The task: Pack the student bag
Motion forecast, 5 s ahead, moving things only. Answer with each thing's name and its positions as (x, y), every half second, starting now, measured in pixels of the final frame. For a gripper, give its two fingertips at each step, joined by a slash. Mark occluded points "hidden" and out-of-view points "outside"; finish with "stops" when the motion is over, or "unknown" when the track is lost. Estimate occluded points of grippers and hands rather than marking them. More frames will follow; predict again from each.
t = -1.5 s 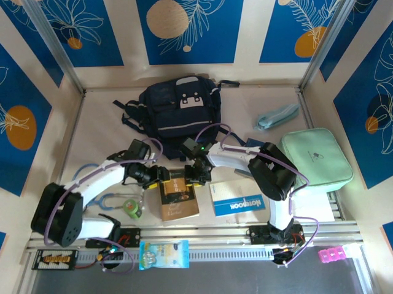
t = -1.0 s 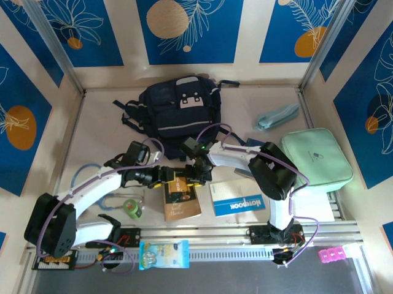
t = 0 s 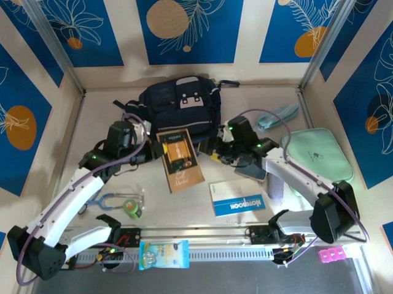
brown book: (181, 160) (182, 140) (183, 121) (184, 101) (183, 103) (185, 109) (211, 119) (224, 122) (228, 129) (243, 126) (250, 124)
navy backpack: (178, 116) (178, 116) (178, 116) (178, 116) (178, 116) (178, 116) (178, 117) (178, 118) (175, 126) (175, 130) (175, 130)
robot's left gripper: (164, 150)/(165, 150) (162, 116)/(163, 116) (162, 102)/(162, 101) (164, 100)/(164, 99) (162, 103)/(162, 102) (159, 115)/(161, 107) (154, 115)/(173, 113) (167, 134)/(181, 133) (172, 154)/(186, 154) (178, 135)/(195, 146) (184, 142)/(193, 151)
robot's right gripper: (199, 151)/(211, 156) (207, 130)/(214, 141) (195, 125)/(198, 143) (195, 114)/(193, 131) (202, 107)/(200, 115) (201, 115)/(201, 117) (228, 121)/(229, 123) (243, 124)/(243, 126) (240, 133)/(241, 136) (261, 126)/(261, 129) (261, 127)/(262, 130)

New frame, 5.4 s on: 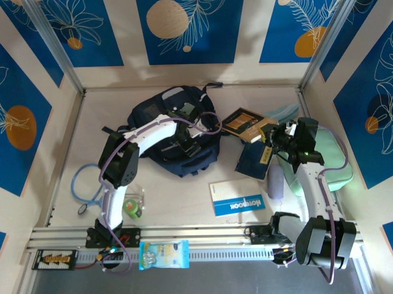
brown book: (249, 125) (247, 126) (252, 124) (221, 129) (197, 125) (187, 112) hidden hidden hidden hidden hidden
navy backpack: (175, 130) (175, 130) (176, 128) (177, 128) (176, 128) (174, 126) (173, 126) (170, 126) (165, 126) (158, 126) (157, 126)
robot's left gripper: (184, 143)/(194, 153) (188, 145)/(191, 149) (187, 130)/(187, 130) (184, 110)/(184, 110) (182, 103)/(182, 103) (180, 103)/(180, 103) (181, 103)/(181, 103) (178, 102)/(178, 102) (171, 112)/(171, 112) (162, 128)/(176, 131) (169, 132)/(186, 133)
robot's right gripper: (260, 129)/(261, 131) (260, 129)/(260, 131) (265, 129)/(265, 131) (243, 137)/(244, 139) (207, 122)/(208, 124) (195, 126)/(197, 128) (186, 123)/(188, 124) (179, 125)/(183, 131) (195, 119)/(199, 129) (236, 137)/(246, 147) (247, 140)/(260, 147)

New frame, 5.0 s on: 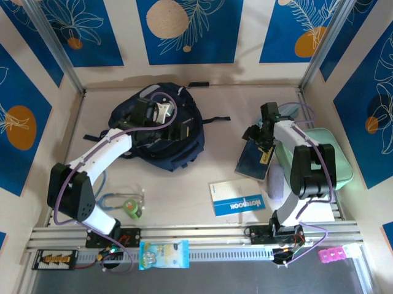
dark blue book with yellow label: (255, 160) (250, 160) (244, 159) (243, 159) (240, 159) (237, 159) (238, 158) (240, 158) (242, 158) (240, 158) (238, 158)
robot's left gripper: (169, 132)/(186, 133) (174, 134)/(191, 135) (200, 147)/(217, 149) (218, 156)/(231, 156) (222, 160)/(231, 159) (222, 161)/(229, 160) (223, 160)/(229, 159) (229, 152)/(234, 151) (231, 152)/(237, 150) (233, 152)/(238, 150) (223, 159)/(229, 157)
robot's right gripper: (247, 140)/(260, 147) (237, 145)/(248, 151) (232, 142)/(242, 148) (255, 154)/(261, 157) (254, 158)/(258, 160) (249, 157)/(253, 160) stops

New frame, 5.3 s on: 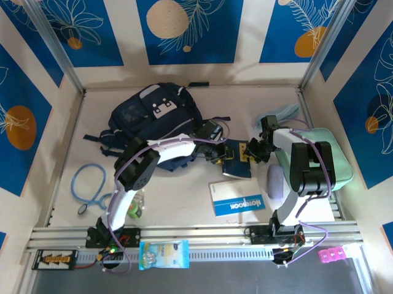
dark blue book with yellow label: (236, 159) (234, 152) (214, 126) (190, 109) (191, 104) (194, 108) (214, 113) (231, 117) (240, 121) (240, 126) (234, 132)
robot's left gripper: (226, 161)/(232, 159) (226, 157)/(226, 156) (200, 121)/(201, 120) (185, 114)/(185, 113) (185, 110)/(185, 109) (181, 117)/(184, 108) (156, 134)/(176, 132) (165, 133)/(181, 142) (172, 135)/(180, 142) (175, 136)/(177, 137) (174, 122)/(174, 122)
robot's right gripper: (246, 157)/(250, 160) (248, 155)/(253, 159) (233, 137)/(242, 147) (207, 124)/(211, 138) (201, 113)/(201, 123) (204, 115)/(204, 116) (223, 116)/(224, 117) (238, 124)/(239, 126) (249, 127)/(250, 129) (247, 133)/(248, 134) (246, 138)/(246, 139)

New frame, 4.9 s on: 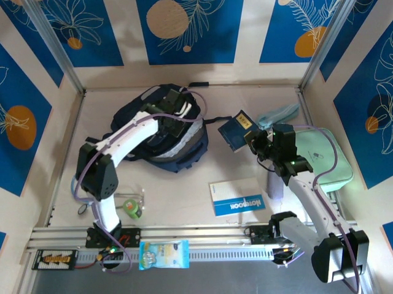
navy backpack: (160, 127) (169, 134) (168, 134) (168, 133) (168, 133) (166, 132) (163, 131) (160, 129) stops
dark blue book with yellow label: (239, 130) (216, 136) (192, 124) (177, 123) hidden hidden hidden hidden hidden hidden hidden
white and blue notebook: (237, 197) (237, 197) (237, 197) (237, 197) (237, 197) (237, 197) (237, 197) (237, 197) (237, 197) (233, 187) (230, 178)
robot's left gripper: (174, 126)/(175, 126) (176, 116)/(176, 116) (175, 113)/(175, 113) (174, 110)/(174, 110) (173, 108)/(173, 108) (171, 108)/(171, 108) (169, 122)/(169, 123) (157, 125)/(174, 128) (156, 121)/(175, 124) (160, 124)/(179, 127) (166, 127)/(184, 128)
robot's right gripper: (247, 136)/(247, 138) (225, 140)/(226, 141) (197, 132)/(198, 133) (186, 131)/(187, 132) (175, 125)/(178, 129) (179, 123)/(184, 133) (209, 137)/(217, 146) (232, 171)/(242, 178) (224, 179)/(234, 187) (239, 186)/(248, 196) (231, 168)/(239, 175)

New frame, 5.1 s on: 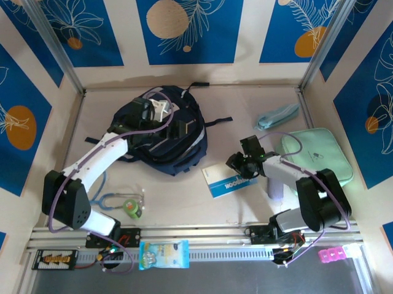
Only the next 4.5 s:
white and blue notebook: (229, 176) (230, 178) (238, 187) (238, 187) (237, 184) (231, 177) stops
robot's left gripper: (168, 127)/(185, 129) (170, 127)/(187, 128) (178, 132)/(194, 133) (209, 157)/(223, 158) (217, 171)/(228, 173) (215, 171)/(222, 171) (214, 171)/(222, 171) (216, 170)/(223, 171) (221, 169)/(228, 169) (220, 169)/(226, 169)
robot's right gripper: (230, 165)/(237, 171) (208, 175)/(216, 179) (223, 191)/(231, 195) (244, 176)/(252, 183) (246, 177)/(254, 184) (238, 163)/(245, 169) (233, 176)/(241, 182) stops

